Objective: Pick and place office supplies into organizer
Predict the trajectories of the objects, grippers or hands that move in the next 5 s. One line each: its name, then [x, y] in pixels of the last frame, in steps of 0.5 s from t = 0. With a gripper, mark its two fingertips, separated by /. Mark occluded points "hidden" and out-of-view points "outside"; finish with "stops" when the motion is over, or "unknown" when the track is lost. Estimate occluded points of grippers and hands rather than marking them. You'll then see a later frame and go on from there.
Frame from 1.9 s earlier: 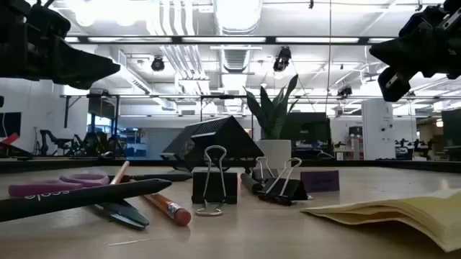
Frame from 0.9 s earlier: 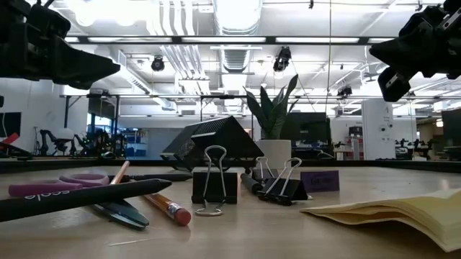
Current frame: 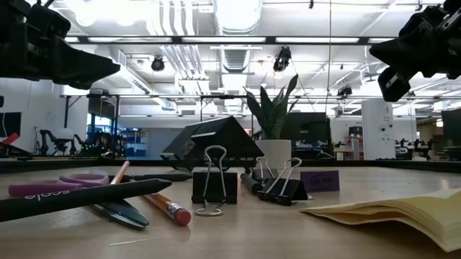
robot's left gripper: [115, 76]/[108, 73] [115, 76]/[108, 73] [115, 76]/[108, 73] [116, 75]/[109, 72] [106, 4]/outside outside [122, 23]/[120, 8] [115, 111]/[121, 107] [133, 138]/[133, 138] [143, 159]/[143, 159] [160, 167]/[160, 167]
robot's right gripper: [370, 50]/[370, 52] [370, 50]/[370, 52] [360, 57]/[360, 58] [362, 66]/[362, 67] [346, 83]/[346, 84] [345, 73]/[345, 75] [341, 73]/[341, 74] [327, 84]/[327, 85] [299, 80]/[300, 80] [274, 92]/[274, 92] [249, 95]/[250, 95]

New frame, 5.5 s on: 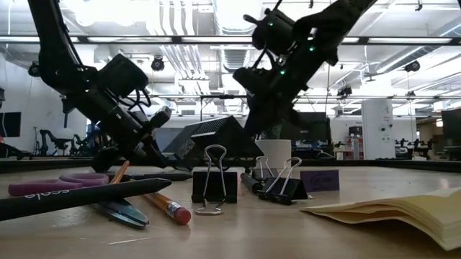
black mesh desk organizer: [213, 146] [214, 143] [220, 144] [226, 146] [228, 146] [225, 146] [212, 147] [193, 150] [198, 152] stops
robot's left gripper: [163, 165]/[163, 165] [174, 150]/[174, 150] [176, 150]/[176, 150] [191, 133]/[191, 133] [199, 121]/[199, 121] [204, 124]/[204, 124] [207, 121]/[207, 121] [205, 109]/[205, 109] [184, 88]/[184, 88] [148, 118]/[148, 118] [169, 142]/[169, 142]
robot's right gripper: [242, 138]/[243, 138] [232, 131]/[232, 131] [238, 141]/[239, 141] [257, 149]/[258, 149] [259, 125]/[259, 125] [241, 127]/[241, 127] [226, 128]/[227, 128] [228, 138]/[228, 138] [238, 127]/[238, 127] [234, 130]/[235, 130] [250, 131]/[251, 132]

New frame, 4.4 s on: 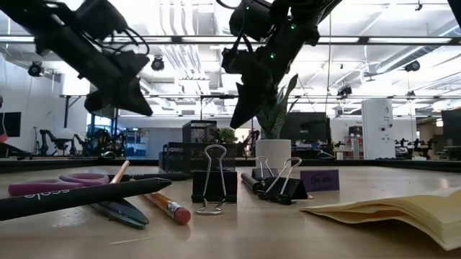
black mesh desk organizer: [198, 152] [198, 152] [198, 151] [197, 151] [207, 147] [215, 149] [223, 151] [234, 151] stops
robot's left gripper: [149, 111]/[149, 111] [167, 137]/[167, 137] [169, 155]/[169, 155] [154, 165]/[154, 165] [154, 158]/[154, 158] [142, 147]/[142, 147] [159, 134]/[159, 134] [176, 137]/[176, 137] [168, 123]/[168, 123] [156, 119]/[156, 119] [142, 122]/[142, 122]
robot's right gripper: [231, 129]/[232, 129] [249, 131]/[249, 132] [242, 134]/[242, 135] [235, 154]/[235, 155] [268, 161]/[268, 161] [283, 161]/[283, 161] [281, 142]/[281, 142] [283, 128]/[283, 128] [265, 104]/[265, 104] [218, 125]/[218, 126] [190, 124]/[190, 124]

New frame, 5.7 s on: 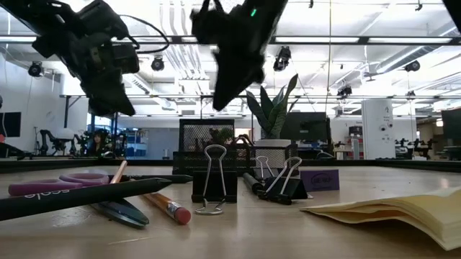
black binder clip: [265, 173] [265, 173] [265, 173] [265, 173] [265, 173] [265, 173] [265, 173] [267, 173] [244, 142] [192, 140] [194, 150]
robot's left gripper: [132, 111]/[132, 111] [131, 108]/[131, 104] [115, 96]/[114, 88] [107, 117]/[105, 112] [107, 122]/[105, 118] [105, 129]/[104, 126] stops
robot's right gripper: [215, 109]/[216, 109] [303, 106]/[303, 106] [262, 111]/[262, 111] [267, 105]/[268, 109] [271, 143]/[264, 145] [268, 171]/[264, 172] [262, 165]/[261, 169] [265, 168]/[264, 169] [240, 134]/[240, 134] [185, 129]/[185, 129] [193, 138]/[193, 138]

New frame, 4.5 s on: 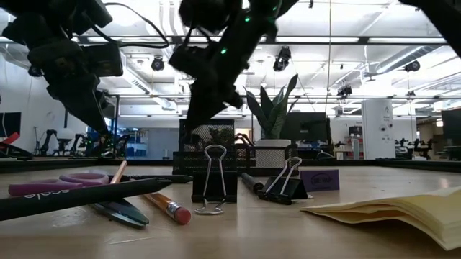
black binder clip: [192, 140] [194, 150] [193, 165] stops
black binder clip: [285, 185] [285, 185] [285, 185] [285, 185] [285, 185] [285, 185] [285, 185] [285, 185] [284, 183] [280, 171] [223, 125]
robot's right gripper: [185, 129]/[185, 129] [193, 138]/[193, 138] [186, 137]/[191, 137] [265, 110]/[261, 121] [283, 141]/[308, 154] [298, 136]/[334, 150] [283, 162]/[317, 176] [271, 158]/[297, 171] [284, 167]/[300, 176] [283, 165]/[284, 166] [215, 95]/[215, 95]

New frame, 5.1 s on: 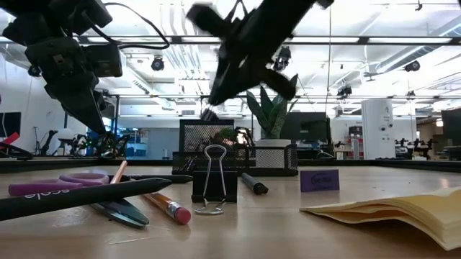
black binder clip: [209, 114] [207, 147] [208, 160] stops
black binder clip: [215, 183] [215, 183] [215, 183] [215, 183] [215, 183] [215, 183] [215, 183] [214, 182] [214, 183] [199, 146] [227, 155]
robot's right gripper: [210, 104]/[210, 105] [204, 139]/[205, 139] [207, 141]/[217, 145] [236, 106]/[230, 111] [232, 100]/[230, 112] [223, 126]/[225, 138] [214, 138]/[218, 150] [215, 169]/[220, 175] [214, 170]/[217, 173] [197, 138]/[198, 138] [222, 136]/[222, 136]

